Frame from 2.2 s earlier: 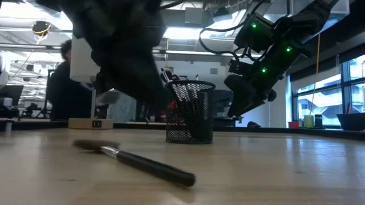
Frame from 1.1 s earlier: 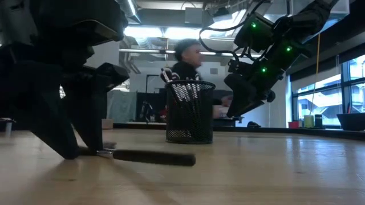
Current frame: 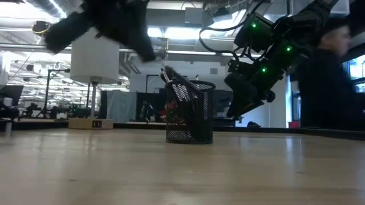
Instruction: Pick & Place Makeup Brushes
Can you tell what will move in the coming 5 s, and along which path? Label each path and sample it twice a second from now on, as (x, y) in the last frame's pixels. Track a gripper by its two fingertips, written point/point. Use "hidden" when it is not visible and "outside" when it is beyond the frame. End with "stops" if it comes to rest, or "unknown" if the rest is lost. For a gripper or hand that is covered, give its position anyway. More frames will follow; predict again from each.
black-handled makeup brush: (173, 72) (187, 54) (188, 68) (191, 94) (192, 104) stops
robot's left gripper: (152, 60)/(152, 60) (173, 34)/(173, 34) (175, 43)/(174, 43) (173, 46)/(170, 49) (168, 45)/(166, 51) (124, 42)/(125, 44) (138, 71)/(138, 71) (154, 51)/(154, 51) (136, 27)/(136, 27) (117, 33)/(117, 33) (111, 37)/(111, 37)
robot's right gripper: (228, 116)/(234, 116) (228, 116)/(234, 116) (228, 116)/(234, 116) (228, 116)/(234, 116) (213, 97)/(218, 97) (214, 61)/(219, 62) (199, 46)/(200, 46) (223, 12)/(223, 12) outside (263, 15)/(263, 15) (273, 23)/(273, 23)

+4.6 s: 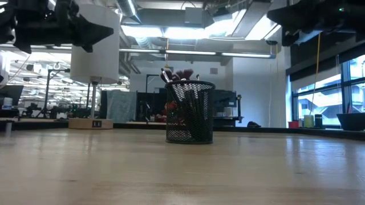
robot's left gripper: (114, 31)/(114, 31) (110, 35)/(110, 35) (101, 30)/(101, 30) (102, 40)/(102, 40) (102, 40)/(102, 40) (102, 54)/(102, 54) stops
robot's right gripper: (267, 14)/(267, 14) (274, 27)/(274, 27) (282, 30)/(282, 30) (287, 25)/(287, 25) (291, 37)/(291, 37) (289, 54)/(289, 54) (285, 56)/(284, 57) (280, 49)/(280, 51) (284, 58)/(283, 59) (290, 66)/(288, 67) (289, 70)/(288, 72)

